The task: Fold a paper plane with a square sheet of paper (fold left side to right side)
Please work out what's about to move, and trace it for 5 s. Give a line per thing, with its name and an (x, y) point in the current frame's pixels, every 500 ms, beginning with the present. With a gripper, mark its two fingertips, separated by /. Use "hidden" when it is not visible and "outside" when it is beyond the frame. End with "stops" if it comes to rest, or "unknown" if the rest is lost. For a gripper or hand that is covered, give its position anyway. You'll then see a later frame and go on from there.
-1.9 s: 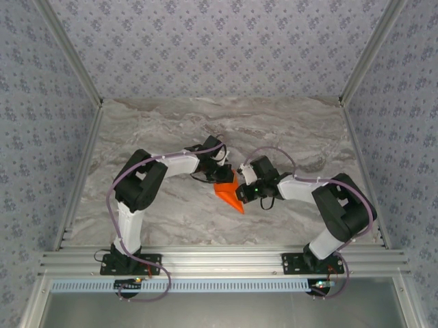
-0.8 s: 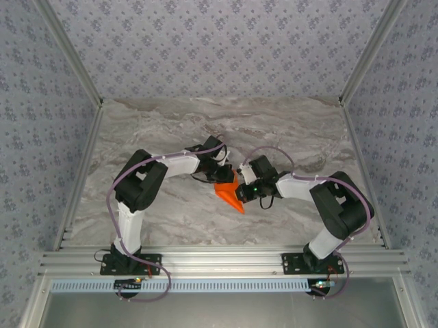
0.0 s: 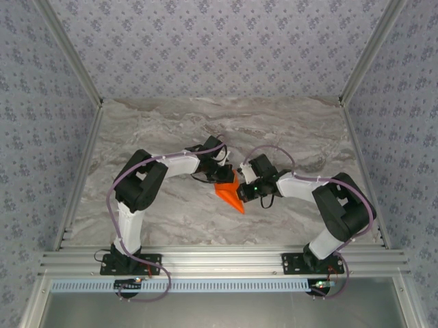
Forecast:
robot's left gripper: (232, 182)/(232, 182) (232, 182)/(232, 182) (232, 183)/(233, 182) (232, 183)/(233, 183) (232, 183)/(233, 183) (230, 181)/(232, 181) (218, 172)/(219, 172) (227, 189)/(228, 189) (223, 195)/(224, 195) stops

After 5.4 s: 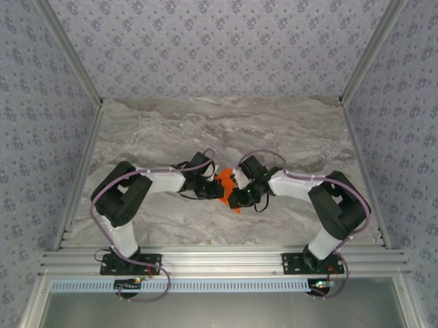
robot's left gripper: (223, 197)/(223, 197) (223, 197)/(223, 197) (223, 197)/(223, 197) (224, 197)/(224, 197) (224, 197)/(224, 197) (223, 197)/(224, 197) (225, 199)/(225, 199) (232, 205)/(232, 205) (232, 207)/(232, 207) (228, 203)/(228, 203) (212, 190)/(212, 190)
robot's right gripper: (230, 207)/(232, 206) (232, 208)/(234, 208) (234, 210)/(236, 210) (240, 216)/(241, 215) (241, 212)/(241, 212) stops

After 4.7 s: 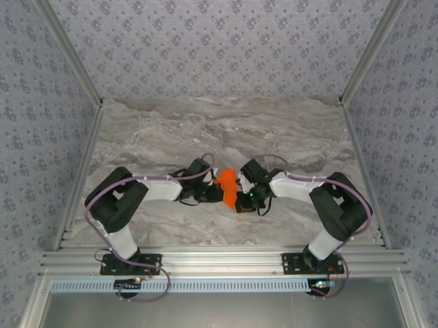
robot's left gripper: (222, 198)/(222, 198) (208, 188)/(208, 188) (194, 182)/(197, 181) (204, 191)/(213, 188) (218, 185)/(225, 182) (217, 185)/(224, 181) (219, 182)/(227, 178) (220, 181)/(227, 177) (220, 182)/(227, 177) (220, 181)/(227, 176) (218, 179)/(226, 174)
robot's right gripper: (239, 212)/(239, 212) (239, 212)/(239, 212) (241, 206)/(244, 205) (243, 194)/(255, 190) (247, 200)/(262, 194) (245, 204)/(265, 195) (239, 203)/(260, 191) (236, 210)/(256, 195) (226, 207)/(242, 193) (227, 204)/(238, 193) (230, 201)/(236, 195)

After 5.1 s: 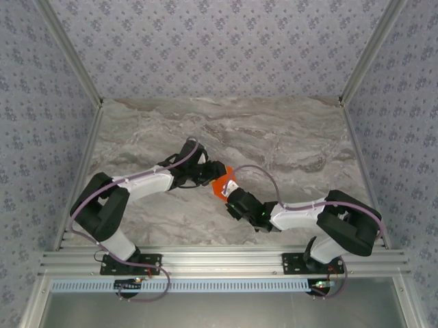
robot's left gripper: (218, 178)/(225, 173) (204, 173)/(213, 168) (197, 186)/(206, 182) (210, 193)/(218, 190) (216, 189)/(224, 186) (218, 189)/(226, 185) (223, 186)/(230, 183) (223, 188)/(230, 185) stops
robot's right gripper: (230, 201)/(236, 196) (232, 199)/(235, 196) (231, 198)/(234, 196) (235, 202)/(238, 200) (236, 201)/(237, 200) (237, 201)/(238, 201) (237, 201)/(238, 201) (238, 201)/(238, 200) (237, 202)/(238, 201) (234, 202)/(238, 200) (233, 191)/(239, 190)

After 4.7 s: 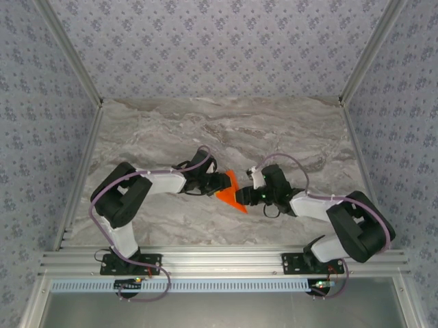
robot's left gripper: (222, 190)/(229, 186) (222, 190)/(230, 186) (222, 190)/(229, 186) (222, 190)/(229, 186) (221, 190)/(229, 186) (219, 190)/(225, 187) (228, 181)/(232, 179) (229, 183)/(233, 182) (226, 187)/(229, 185) stops
robot's right gripper: (234, 196)/(240, 194) (233, 193)/(238, 192) (234, 193)/(234, 193) (237, 193)/(237, 193) (237, 193)/(237, 193) (237, 193)/(237, 193) (235, 193)/(236, 193) (235, 193)/(235, 193) (233, 192)/(236, 192) (238, 186)/(243, 186) (233, 199)/(236, 199)

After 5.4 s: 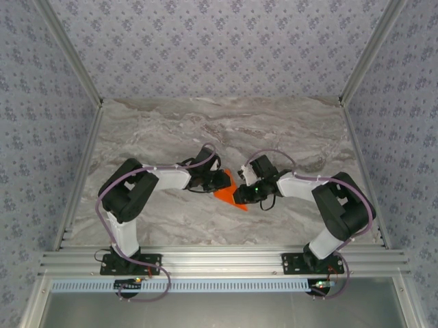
robot's left gripper: (226, 187)/(229, 185) (226, 187)/(229, 185) (226, 186)/(229, 185) (226, 186)/(229, 185) (226, 186)/(229, 185) (226, 186)/(229, 185) (231, 190)/(234, 189) (236, 196)/(237, 196) (238, 198)/(239, 198) (235, 197)/(236, 197) (225, 187)/(226, 187)
robot's right gripper: (234, 201)/(237, 201) (235, 203)/(238, 202) (237, 204)/(239, 204) (243, 209)/(245, 209) (241, 203)/(243, 203) (242, 208)/(242, 208) stops

